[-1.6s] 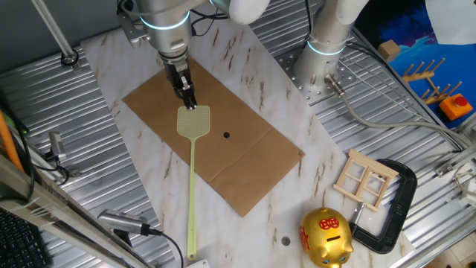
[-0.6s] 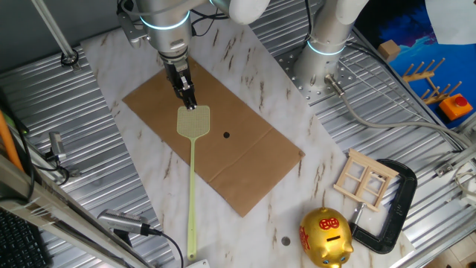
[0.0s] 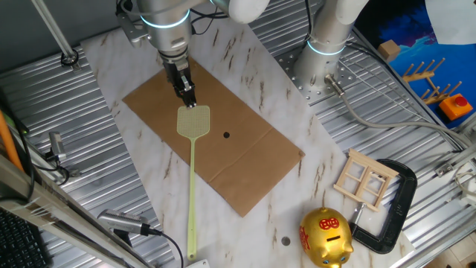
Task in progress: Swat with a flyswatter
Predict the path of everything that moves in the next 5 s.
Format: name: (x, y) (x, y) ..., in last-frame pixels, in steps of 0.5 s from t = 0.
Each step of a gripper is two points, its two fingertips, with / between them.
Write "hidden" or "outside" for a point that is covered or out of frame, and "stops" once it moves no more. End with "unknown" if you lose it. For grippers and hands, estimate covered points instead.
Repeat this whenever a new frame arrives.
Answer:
orange emergency stop button box: (454, 108) (454, 108) (454, 108) (454, 108) (454, 108) (454, 108) (454, 108) (454, 108) (454, 108) (455, 108) (461, 93)
gripper: (190, 107)/(176, 87) (186, 103)/(181, 96) (183, 99)/(183, 99) (183, 99)/(183, 99) (184, 99)/(184, 99) (184, 99)/(184, 99) (182, 109)/(182, 109) (177, 137)/(177, 137) (173, 143)/(173, 143) (173, 143)/(173, 143) (177, 149)/(172, 148)

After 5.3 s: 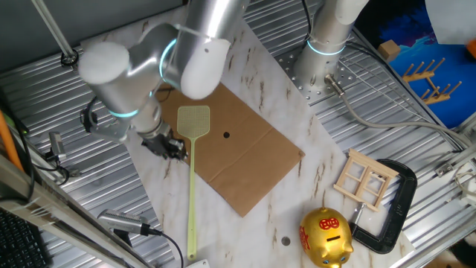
orange emergency stop button box: (475, 51) (469, 42) (467, 38) stops
gripper: (180, 160)/(169, 158) (184, 173)/(166, 169) (182, 176)/(168, 173) (181, 176)/(168, 173) (183, 189)/(171, 186) (186, 197)/(173, 195) (187, 198)/(175, 196) (188, 198)/(176, 195) (189, 195)/(177, 193) (190, 195)/(178, 194) (200, 194)/(188, 192)

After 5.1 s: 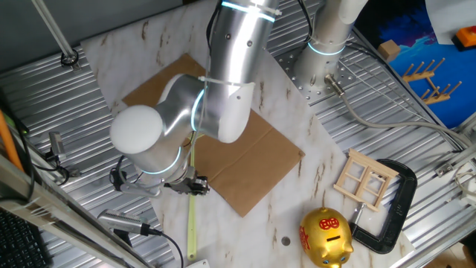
green flyswatter: (193, 180) (193, 180) (193, 180) (195, 180) (197, 179) (199, 180) (201, 181) (202, 182) (202, 185) (194, 188) (194, 188)
gripper: (202, 193)/(189, 192) (201, 200)/(188, 198) (201, 199)/(188, 198) (197, 199)/(190, 198) (197, 199)/(191, 198) (197, 197)/(193, 196) (192, 197)/(189, 196) (191, 199)/(189, 198) (187, 204)/(184, 202) stops

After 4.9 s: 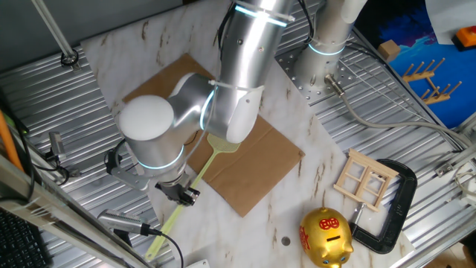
gripper: (185, 204)/(182, 203) (187, 200)/(184, 198) (187, 205)/(184, 204) (187, 204)/(184, 203) (188, 199)/(185, 198) (189, 196)/(186, 196) (190, 198)/(186, 198) (191, 197)/(188, 197) (193, 198)/(187, 198) (189, 188)/(181, 188) (185, 186)/(185, 186)

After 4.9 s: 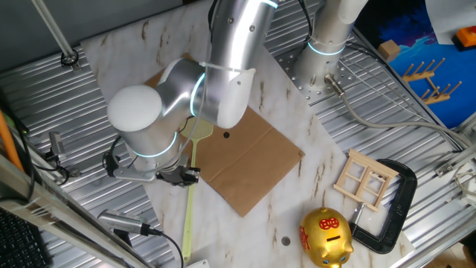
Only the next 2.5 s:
gripper: (185, 186)/(185, 186) (184, 186)/(184, 186) (170, 179)/(170, 179) (170, 176)/(170, 176) (169, 177)/(169, 177) (166, 170)/(166, 170)

